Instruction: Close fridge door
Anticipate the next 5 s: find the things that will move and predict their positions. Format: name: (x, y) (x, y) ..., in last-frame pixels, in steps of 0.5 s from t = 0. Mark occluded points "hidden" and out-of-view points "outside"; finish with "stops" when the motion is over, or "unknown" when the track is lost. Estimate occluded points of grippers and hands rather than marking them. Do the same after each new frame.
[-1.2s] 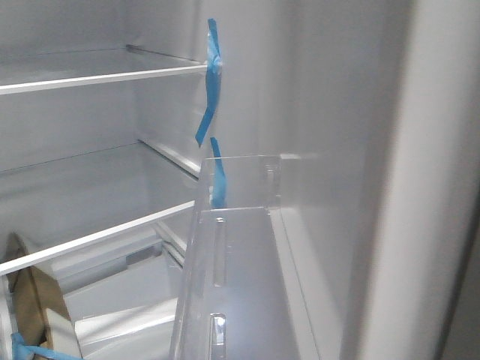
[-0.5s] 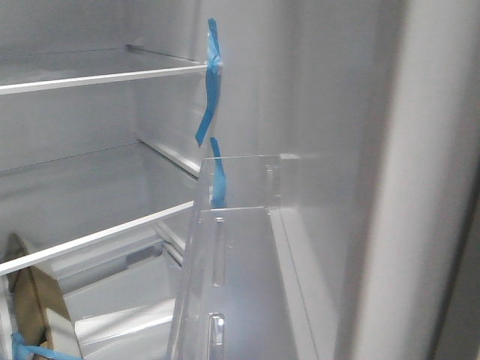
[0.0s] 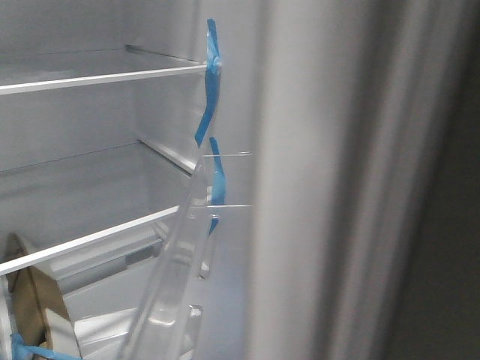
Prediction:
dark gray fridge door: (330, 191) (163, 178) (162, 178) stops

